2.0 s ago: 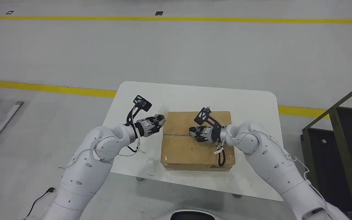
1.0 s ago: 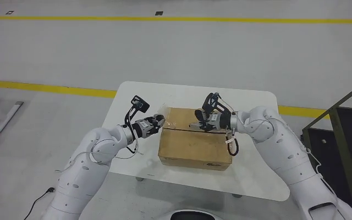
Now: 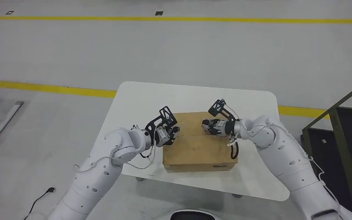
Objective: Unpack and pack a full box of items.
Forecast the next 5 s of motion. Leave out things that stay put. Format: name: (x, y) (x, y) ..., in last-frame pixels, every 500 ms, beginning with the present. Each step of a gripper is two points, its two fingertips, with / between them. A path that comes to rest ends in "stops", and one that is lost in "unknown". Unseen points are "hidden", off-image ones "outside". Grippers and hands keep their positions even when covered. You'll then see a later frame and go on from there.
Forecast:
robot's left gripper: (179, 130)/(180, 132) (175, 121)/(189, 149) (161, 121)/(176, 147) (157, 127)/(173, 151) (159, 130)/(175, 153) (160, 129)/(176, 152) (159, 127)/(175, 151) (158, 126)/(175, 149) (147, 118)/(166, 137) (146, 119)/(165, 138) (149, 121)/(167, 140)
robot's right gripper: (201, 126)/(202, 126) (198, 123)/(198, 123) (201, 139)/(206, 118) (193, 141)/(196, 126) (194, 132)/(194, 132) (201, 132)/(201, 132) (203, 134)/(203, 134) (207, 140)/(210, 119) (195, 124)/(195, 124) (182, 126)/(183, 125) (185, 131)/(185, 130)

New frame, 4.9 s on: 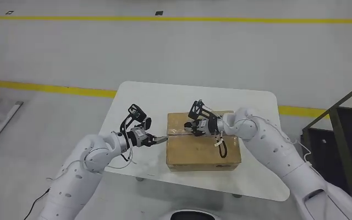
robot's right gripper: (185, 129)/(185, 129) (187, 134)/(187, 133) (186, 132)/(186, 131) (189, 136)/(189, 136) (184, 130)/(184, 130) (182, 138)/(182, 138) (184, 135)/(184, 135) (179, 128)/(179, 127) (186, 114)/(186, 113) (196, 136)/(201, 115) (192, 135)/(195, 124)

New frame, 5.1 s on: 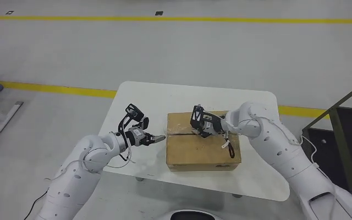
robot's right gripper: (191, 133)/(193, 126) (193, 128)/(193, 128) (200, 134)/(200, 134) (201, 135)/(201, 135) (202, 139)/(204, 128) (205, 134)/(208, 123) (187, 130)/(187, 130) (184, 133)/(184, 132) (182, 131)/(182, 130) (184, 136)/(184, 136) (186, 136)/(186, 136)

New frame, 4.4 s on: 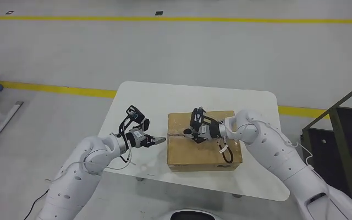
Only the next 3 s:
robot's right gripper: (184, 136)/(184, 135) (185, 137)/(185, 136) (189, 136)/(189, 136) (191, 133)/(191, 133) (196, 122)/(196, 122) (217, 107)/(217, 107) (252, 106)/(252, 106)

